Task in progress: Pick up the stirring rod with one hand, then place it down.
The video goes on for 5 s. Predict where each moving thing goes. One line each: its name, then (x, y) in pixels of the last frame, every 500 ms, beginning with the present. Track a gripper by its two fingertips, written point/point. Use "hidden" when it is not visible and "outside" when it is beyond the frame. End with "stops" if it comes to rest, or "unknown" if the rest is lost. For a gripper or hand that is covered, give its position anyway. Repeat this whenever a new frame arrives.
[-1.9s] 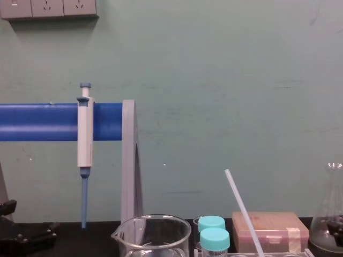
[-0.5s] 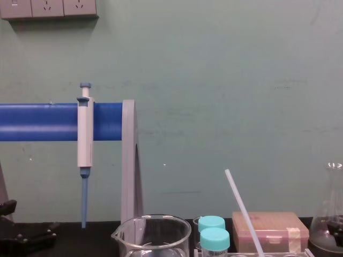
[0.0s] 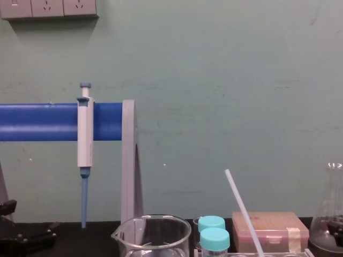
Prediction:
white translucent stirring rod: (254, 236) (254, 236) (254, 236) (254, 236) (254, 236) (254, 235) (256, 235) (257, 235) (256, 225) (256, 209) (266, 171)
right black gripper: (329, 226)/(342, 220) (305, 194)/(342, 180) (248, 172)/(283, 167) (217, 194)/(250, 185) (216, 202)/(250, 192) (220, 204)/(247, 195) (226, 202)/(244, 196) (232, 200)/(240, 197) (233, 190)/(239, 187) (235, 173)/(241, 170) (248, 133)/(254, 131)

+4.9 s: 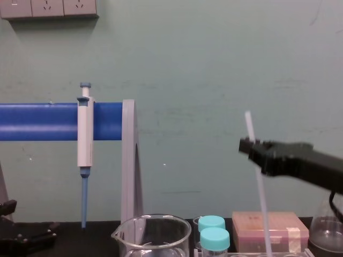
white translucent stirring rod: (260, 184) (290, 119) (299, 125) (296, 128) (295, 130) (296, 131) (296, 132) (295, 133) (294, 133) stops
right black gripper: (242, 146)/(247, 144) (275, 82)/(280, 80) (283, 88)/(288, 86) (281, 91)/(286, 89) (279, 93)/(284, 91) (279, 94)/(284, 91) (280, 94)/(285, 92) (279, 95)/(284, 93) (278, 95)/(283, 93) (276, 96)/(282, 94) (276, 98)/(281, 95)

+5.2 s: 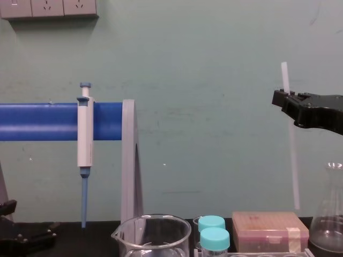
white translucent stirring rod: (292, 135) (274, 136) (266, 171) (264, 187) (263, 198) (261, 209) (262, 220) (263, 226) (260, 227) (256, 231) (252, 235)
right black gripper: (275, 98)/(281, 96) (260, 96)/(267, 95) (250, 131)/(255, 129) (246, 147)/(252, 144) (245, 158)/(251, 155) (244, 169)/(249, 167) (244, 181)/(250, 178) (245, 187)/(251, 184) (244, 185)/(255, 181) (245, 181)/(267, 174) (245, 177)/(278, 166)

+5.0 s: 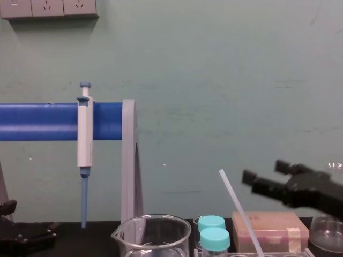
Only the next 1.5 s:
right black gripper: (245, 177)/(278, 166) (300, 187)/(332, 177) (313, 206)/(342, 197) (314, 207)/(342, 200)

